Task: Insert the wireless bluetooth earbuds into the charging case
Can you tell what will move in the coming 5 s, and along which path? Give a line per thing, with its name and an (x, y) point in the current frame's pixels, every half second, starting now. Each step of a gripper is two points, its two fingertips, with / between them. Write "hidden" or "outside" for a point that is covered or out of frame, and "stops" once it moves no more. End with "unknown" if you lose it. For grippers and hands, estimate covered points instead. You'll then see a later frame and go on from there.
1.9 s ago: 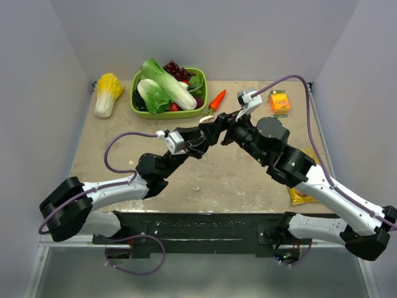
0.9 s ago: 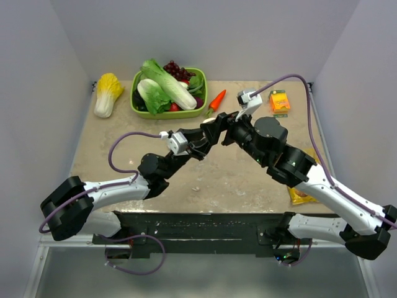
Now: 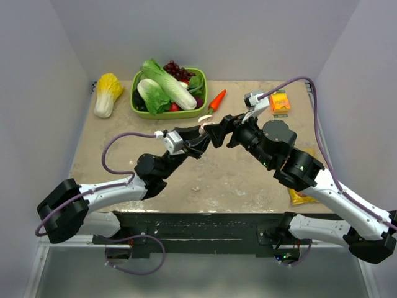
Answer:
beige earbud charging case: (206, 124) (203, 125) (177, 138) (160, 150) (160, 157) stops
beige wireless earbud: (203, 127) (202, 129) (175, 142) (158, 154) (157, 160) stops
robot's left gripper: (211, 123)/(216, 129) (209, 124)/(214, 130) (190, 128)/(195, 133) (162, 149)/(167, 156) (167, 154)/(172, 160) stops
robot's right gripper: (207, 125)/(225, 117) (208, 123)/(227, 116) (223, 127)/(242, 122) (197, 181)/(206, 173) (202, 188)/(203, 188) (201, 192)/(201, 192) (198, 187)/(199, 187) (194, 182)/(197, 180) (189, 182)/(200, 176) (185, 184)/(196, 178) (186, 184)/(194, 179)

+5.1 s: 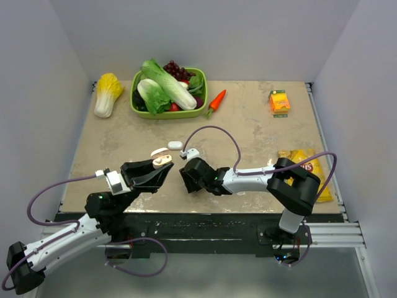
beige earbud charging case: (161, 158) (159, 157) (158, 157) (158, 156) (159, 155) (167, 147) (185, 133) (195, 121) (198, 115) stops
beige wireless earbud: hidden hidden hidden hidden hidden hidden (230, 120) (224, 115) (215, 108) (210, 106) (207, 106)
beige wireless earbud: (158, 161) (156, 161) (155, 161) (155, 160) (156, 159) (165, 150) (182, 136) (193, 124) (195, 118) stops
robot's left gripper: (169, 155)/(172, 162) (166, 155)/(170, 161) (166, 154)/(170, 160) (166, 154)/(170, 160) (166, 154)/(169, 160) (172, 145)/(177, 150) (193, 129)/(198, 135) (203, 120)/(207, 126) (202, 112)/(207, 118) stops
robot's right gripper: (186, 185)/(194, 180) (186, 184)/(194, 180) (186, 184)/(193, 181) (188, 184)/(192, 183) (194, 186)/(197, 184) (203, 143)/(206, 142) (223, 122)/(227, 120) (225, 111)/(229, 109) (211, 105)/(215, 102) (207, 104)/(211, 102) (203, 105)/(207, 103)

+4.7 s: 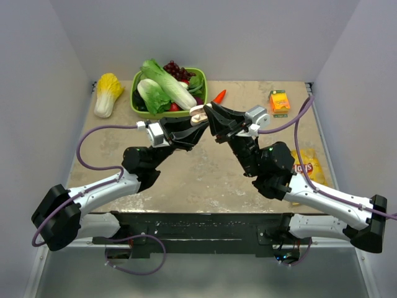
beige earbud charging case: (198, 115) (198, 114) (198, 114) (198, 113) (197, 112) (197, 111) (196, 111) (196, 111) (197, 111) (200, 132) (203, 145)
beige wireless earbud: (209, 106) (205, 107) (204, 107) (202, 109) (201, 110) (200, 109) (200, 109) (200, 109) (202, 112) (205, 134) (207, 147)
beige wireless earbud: (196, 117) (196, 117) (195, 117) (195, 116) (194, 115) (194, 114) (194, 114) (194, 114) (194, 114) (197, 135) (199, 147)
robot's left gripper: (205, 114)/(209, 120) (205, 112)/(209, 119) (205, 113)/(209, 119) (205, 113)/(209, 119) (203, 110)/(207, 117) (203, 110)/(207, 116) (203, 110)/(207, 116) (202, 110)/(207, 116) (202, 110)/(207, 116) (206, 133)/(208, 140) (209, 146)/(210, 154)
robot's right gripper: (206, 104)/(210, 102) (203, 105)/(207, 103) (201, 107)/(206, 104) (201, 108)/(206, 105) (198, 111)/(207, 105) (200, 109)/(211, 103) (200, 107)/(214, 100) (201, 108)/(216, 100) (208, 102)/(225, 96) (216, 105)/(233, 101) (209, 118)/(224, 112)

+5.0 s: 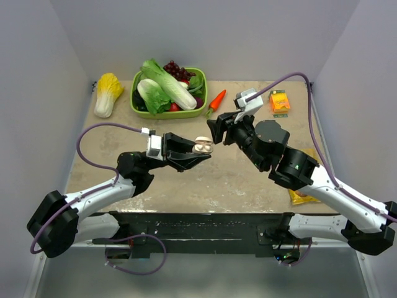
beige earbud charging case: (203, 145) (203, 145) (201, 141) (203, 148) (205, 154) (204, 148) (207, 134) hidden hidden (212, 145) (212, 145)
beige wireless earbud: (207, 148) (207, 147) (206, 143) (208, 149) (209, 156) hidden hidden hidden hidden hidden hidden
beige wireless earbud: (199, 148) (199, 147) (198, 144) (200, 150) (201, 156) hidden hidden hidden hidden hidden hidden
robot's left gripper: (209, 146)/(210, 154) (209, 145)/(210, 153) (208, 140)/(209, 148) (209, 145)/(210, 154) (211, 153)/(211, 161) (210, 143)/(211, 151) (209, 136)/(213, 138) (215, 142)/(219, 142) (213, 147)/(218, 147) (197, 148)/(208, 147) (175, 140)/(188, 139)
robot's right gripper: (208, 120)/(224, 113) (204, 125)/(218, 117) (203, 127)/(215, 119) (210, 125)/(221, 119) (205, 133)/(208, 130) (209, 134)/(215, 130) (229, 138)/(242, 135) (225, 153)/(238, 149) (224, 153)/(239, 149) (226, 155)/(241, 151) (225, 156)/(242, 152)

